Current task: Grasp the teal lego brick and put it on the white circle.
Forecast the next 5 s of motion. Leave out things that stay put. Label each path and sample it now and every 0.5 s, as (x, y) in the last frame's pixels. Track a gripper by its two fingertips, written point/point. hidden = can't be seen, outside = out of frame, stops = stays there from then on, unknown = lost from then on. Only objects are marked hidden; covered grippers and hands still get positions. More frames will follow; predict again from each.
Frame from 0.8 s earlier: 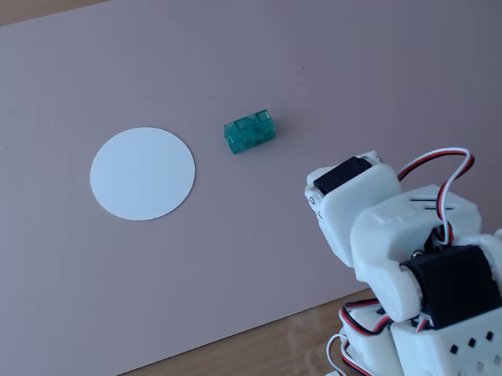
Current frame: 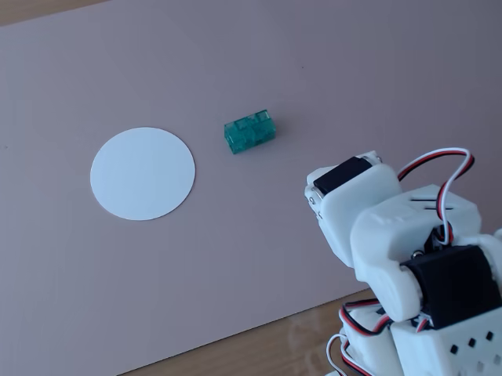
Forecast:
teal lego brick: (249, 132) (249, 132) (249, 132) (249, 132) (249, 132) (249, 132) (249, 132) (249, 133) (212, 127) (167, 118) (131, 118)
gripper: (317, 188)/(317, 188) (317, 188)/(317, 188) (317, 188)/(317, 188) (316, 188)/(316, 188) (299, 169)/(299, 169) (275, 108)/(275, 108) (267, 148)/(245, 119) (261, 150)/(243, 129) (269, 152)/(261, 141) (213, 91)/(203, 74) (143, 129)/(130, 118)

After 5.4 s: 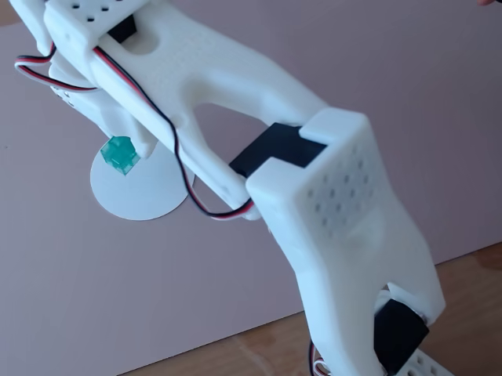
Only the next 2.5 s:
teal lego brick: (129, 147) (140, 161) stops
gripper: (142, 156)/(127, 145) (146, 153)/(119, 132) (197, 15)/(197, 15) (317, 94)/(317, 93) (295, 153)/(295, 153) (288, 187)/(288, 187)

